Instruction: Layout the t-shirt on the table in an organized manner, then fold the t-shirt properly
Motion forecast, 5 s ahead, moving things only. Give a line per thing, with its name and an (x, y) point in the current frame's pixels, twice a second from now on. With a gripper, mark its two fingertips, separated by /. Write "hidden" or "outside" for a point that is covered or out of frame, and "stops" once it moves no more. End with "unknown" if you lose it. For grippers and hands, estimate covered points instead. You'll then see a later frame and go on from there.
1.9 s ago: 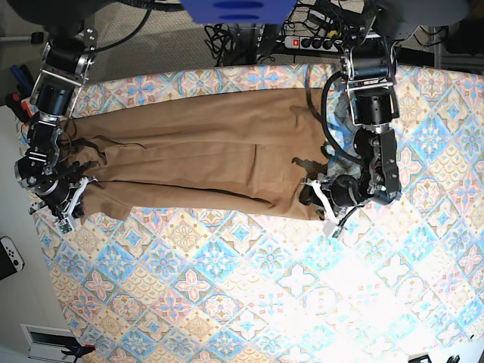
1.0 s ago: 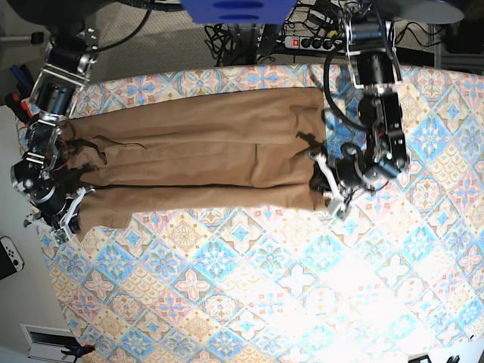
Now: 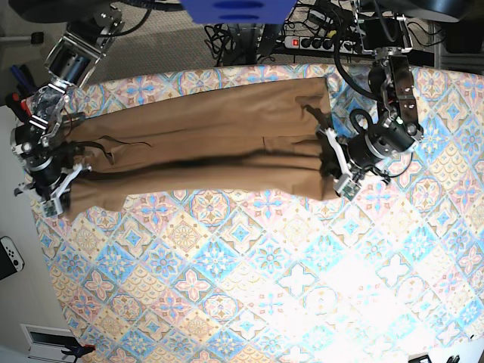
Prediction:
brown t-shirt: (204, 142) (197, 136) (188, 133) (180, 130) (181, 127) (184, 126) (188, 126) (188, 126) (188, 126) (188, 128) (188, 130)
robot's left gripper: (324, 180)/(323, 179) (317, 158)/(317, 157) (318, 153)/(317, 152) (313, 137)/(312, 136) (314, 131)/(314, 130) (328, 139)/(316, 128) (340, 159)/(326, 153) (339, 126)/(323, 120) (346, 116)/(330, 113) (312, 120)/(298, 116) (303, 127)/(302, 127)
robot's right gripper: (60, 199)/(59, 199) (51, 184)/(50, 184) (42, 183)/(41, 183) (36, 161)/(35, 161) (47, 150)/(47, 149) (63, 141)/(46, 141) (63, 141)/(45, 141) (63, 140)/(46, 139) stops

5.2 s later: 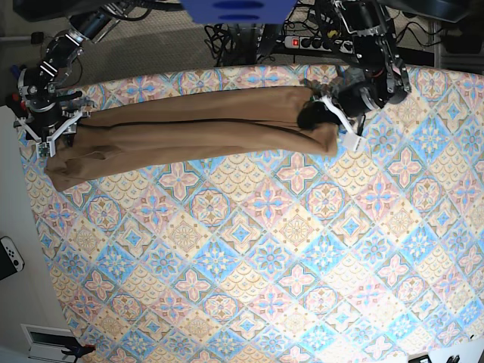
brown t-shirt: (188, 131) (228, 144) (223, 143) (211, 144) (202, 144) (196, 144) stops
robot's left gripper: (312, 133)/(311, 132) (360, 159)/(358, 158) (349, 156)/(347, 155) (301, 161)/(300, 160) (248, 161)/(246, 160) (239, 164)/(237, 162) (244, 171)/(232, 159) (259, 164)/(247, 152) (278, 147)/(267, 138) (270, 141)/(266, 137) (273, 141)/(267, 135)
robot's right gripper: (64, 136)/(47, 136) (64, 137)/(46, 137) (64, 137)/(46, 137) (64, 136)/(47, 136) (65, 132)/(47, 132) (65, 131)/(47, 131) (65, 131)/(47, 131) (65, 131)/(47, 132) (73, 137)/(55, 136) (77, 160)/(54, 157) (71, 162)/(46, 155)

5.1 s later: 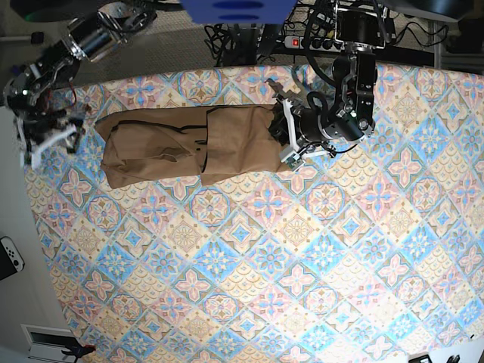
brown t-shirt: (194, 144) (194, 144) (194, 143) (195, 142) (195, 141) (192, 144) (188, 153) (198, 156) (211, 150) (223, 146) (232, 143)
robot's left gripper: (273, 141)/(267, 135) (273, 142)/(267, 136) (273, 142)/(267, 136) (273, 142)/(267, 136) (273, 143)/(267, 137) (258, 141)/(252, 135) (237, 146)/(231, 139) (242, 141)/(236, 134) (242, 140)/(236, 133) (242, 140)/(236, 133) (243, 147)/(237, 140)
robot's right gripper: (76, 141)/(52, 134) (100, 144)/(80, 136) (119, 153)/(101, 146) (137, 152)/(118, 148) (137, 135)/(131, 134) (129, 138)/(127, 138) (124, 169)/(122, 169) (151, 199)/(149, 199) (205, 144)/(203, 145) (218, 158)/(216, 159) (240, 150)/(238, 151)

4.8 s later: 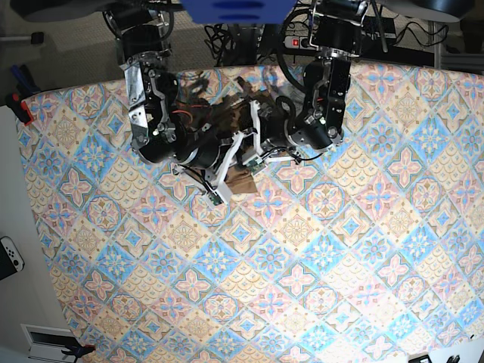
brown t-shirt: (230, 144) (236, 141) (243, 139) (245, 137) stops
robot's left gripper: (235, 146)/(229, 139) (268, 135)/(261, 128) (331, 133)/(322, 128) (331, 133)/(322, 128) (350, 139)/(341, 135) (350, 138)/(342, 134) (333, 149)/(325, 144) (253, 166)/(246, 157) (266, 137)/(260, 129) (268, 134)/(262, 127) (280, 147)/(280, 147)
robot's right gripper: (239, 151)/(237, 152) (241, 150)/(238, 151) (259, 133)/(257, 134) (264, 121)/(250, 128) (269, 131)/(254, 139) (303, 126)/(289, 138) (257, 175)/(243, 182) (187, 175)/(186, 175) (186, 160)/(185, 160) (181, 165)/(180, 165) (137, 156)/(136, 156)

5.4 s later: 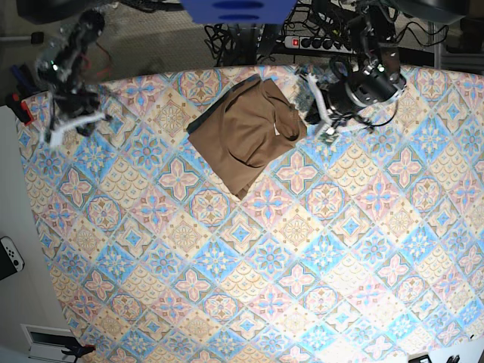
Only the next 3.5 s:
robot's left gripper: (305, 126)/(305, 126) (296, 79)/(296, 79) (291, 43)/(291, 43) (290, 19)/(290, 18) (304, 4)/(304, 4) (308, 1)/(308, 1) (319, 30)/(319, 30) (327, 30)/(327, 30)
robot's right gripper: (93, 123)/(93, 123) (74, 68)/(73, 68) (71, 49)/(70, 48) (84, 21)/(84, 20) (105, 2)/(105, 2) outside outside (138, 7)/(137, 7)

